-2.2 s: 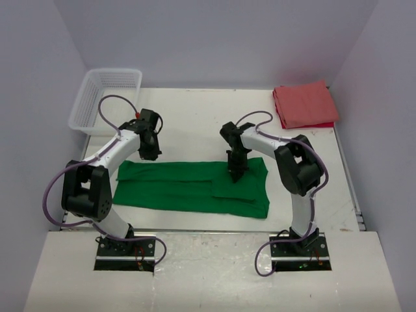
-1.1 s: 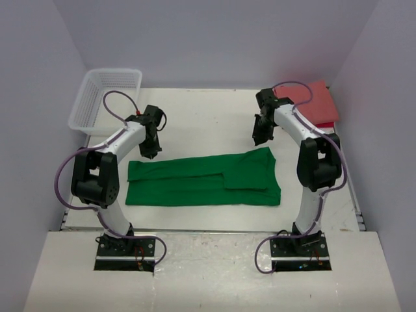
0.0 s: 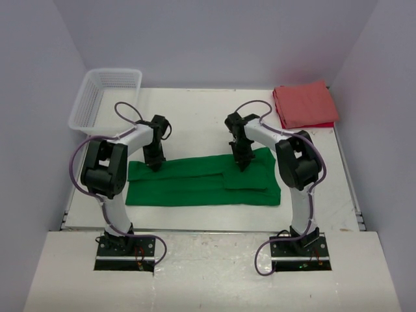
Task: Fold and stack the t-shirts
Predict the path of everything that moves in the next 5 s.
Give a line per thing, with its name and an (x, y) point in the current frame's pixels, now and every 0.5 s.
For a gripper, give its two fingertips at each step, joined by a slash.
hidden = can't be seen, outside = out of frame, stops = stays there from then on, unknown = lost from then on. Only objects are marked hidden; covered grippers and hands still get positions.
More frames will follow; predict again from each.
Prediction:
green t-shirt: (207, 180) (207, 181) (206, 179) (205, 178) (205, 178) (201, 173) (195, 166) (192, 162) (192, 163) (193, 163) (199, 162)
robot's left gripper: (156, 172)/(156, 172) (160, 190)/(160, 190) (169, 186)/(169, 186) (201, 137)/(201, 137) (236, 152)/(236, 152) (237, 145)/(237, 145) (210, 118)/(210, 118) (208, 115)/(208, 115) (205, 117)/(205, 117) stops
robot's right gripper: (242, 170)/(242, 170) (235, 159)/(235, 159) (234, 127)/(234, 127) (286, 100)/(287, 100) (285, 128)/(285, 128) (284, 138)/(284, 138) (231, 175)/(231, 175) (182, 194)/(182, 194) (179, 211)/(179, 211) (185, 216)/(185, 216) (203, 214)/(203, 214)

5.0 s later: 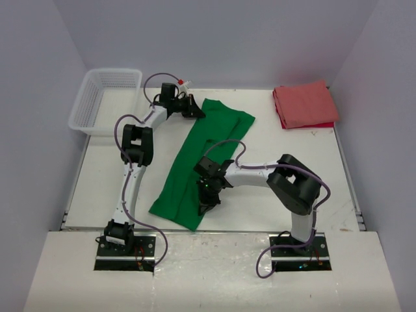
green t-shirt: (199, 162) (202, 161) (201, 159) (205, 155) (210, 155) stops
robot's left gripper: (205, 116)/(205, 116) (202, 114)/(202, 114) (192, 110)/(192, 110) (190, 111)/(190, 111) (195, 112)/(195, 112) (200, 97)/(206, 97) (186, 146)/(195, 145) (175, 171)/(185, 171) (176, 183)/(186, 183) (177, 198)/(187, 199) (175, 213)/(186, 213)
robot's right gripper: (202, 214)/(202, 214) (210, 213)/(210, 213) (214, 209)/(214, 209) (224, 200)/(224, 200) (231, 196)/(231, 196) (231, 194)/(234, 194) (238, 208)/(247, 208) (228, 212)/(236, 213) (230, 214)/(231, 214) stops

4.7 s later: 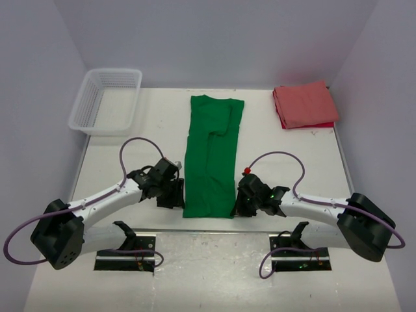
green t-shirt: (212, 156) (212, 156) (212, 156) (211, 157) (211, 157) (213, 155) (214, 153) (214, 145) (214, 140) (214, 136) (214, 135)
robot's left gripper: (174, 207)/(184, 207) (178, 214)/(188, 214) (187, 213)/(192, 213) (187, 215)/(187, 215) (183, 216)/(183, 216) (182, 218)/(182, 218) (185, 209)/(185, 209) (201, 160)/(201, 160) (200, 140)/(200, 140) (189, 138)/(195, 138) (183, 134)/(190, 132)
robot's right gripper: (231, 214)/(231, 214) (231, 214)/(231, 214) (231, 215)/(231, 215) (232, 214)/(232, 214) (233, 214)/(233, 214) (227, 221)/(227, 221) (233, 214)/(233, 214) (236, 162)/(236, 162) (236, 143)/(236, 143) (236, 137)/(243, 136) (241, 129)/(249, 129)

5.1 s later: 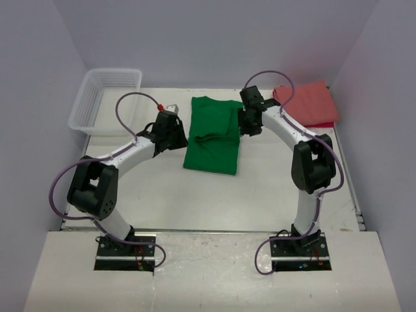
green t-shirt: (214, 135) (214, 135) (214, 135) (215, 144) (214, 149) stops
robot's left gripper: (182, 143)/(187, 142) (180, 163)/(185, 162) (185, 165)/(190, 164) (199, 178)/(199, 178) (188, 180)/(195, 179) (197, 152)/(205, 152) (185, 149)/(194, 148) (190, 148)/(198, 147) (192, 150)/(201, 149) (194, 149)/(202, 149) (198, 154)/(199, 154)
robot's right gripper: (242, 135)/(249, 135) (238, 147)/(246, 147) (238, 148)/(246, 148) (239, 150)/(247, 150) (235, 142)/(243, 141) (234, 142)/(241, 142) (234, 144)/(241, 144) (237, 148)/(238, 148) stops

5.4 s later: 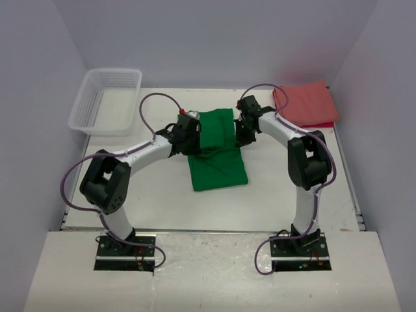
green t-shirt: (213, 150) (213, 151) (213, 152) (213, 152) (213, 150) (212, 147) (212, 146) (212, 146) (212, 143) (213, 138) (213, 136)
robot's left gripper: (200, 152)/(200, 152) (207, 164)/(207, 164) (198, 179)/(198, 179) (198, 164)/(198, 164) (195, 155)/(195, 155) (187, 148)/(193, 147) (183, 137)/(192, 136) (208, 153)/(208, 153) (204, 150)/(204, 150) (205, 139)/(205, 139) (203, 142)/(203, 142)
robot's right gripper: (237, 147)/(237, 147) (236, 155)/(236, 155) (236, 163)/(236, 163) (229, 146)/(229, 146) (233, 145)/(233, 145) (229, 142)/(233, 141) (235, 134)/(241, 133) (222, 149)/(222, 149) (221, 155)/(221, 155) (224, 157)/(224, 157) (222, 138)/(222, 138)

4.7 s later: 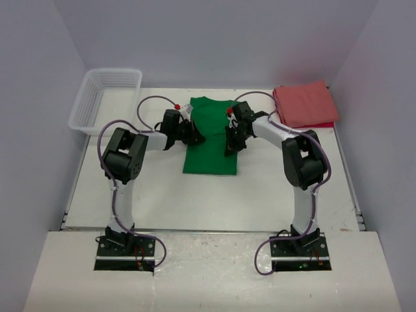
green t-shirt: (213, 136) (213, 136) (214, 136) (214, 136) (214, 136) (213, 146) (216, 160) (219, 167) stops
robot's left gripper: (205, 140)/(205, 140) (203, 142)/(203, 142) (196, 135)/(196, 135) (195, 136)/(195, 136) (195, 136)/(195, 136) (190, 147)/(190, 147) (185, 166)/(185, 166) (182, 168)/(182, 168) (184, 180)/(184, 180) (191, 183)/(191, 183) (193, 190)/(193, 190)
robot's right gripper: (226, 155)/(226, 155) (224, 139)/(224, 139) (232, 141)/(232, 141) (233, 142)/(233, 142) (234, 144)/(234, 144) (234, 152)/(234, 152) (234, 169)/(235, 169) (234, 176)/(240, 176) (246, 203)/(246, 203) (243, 207)/(243, 207) (240, 207)/(240, 207)

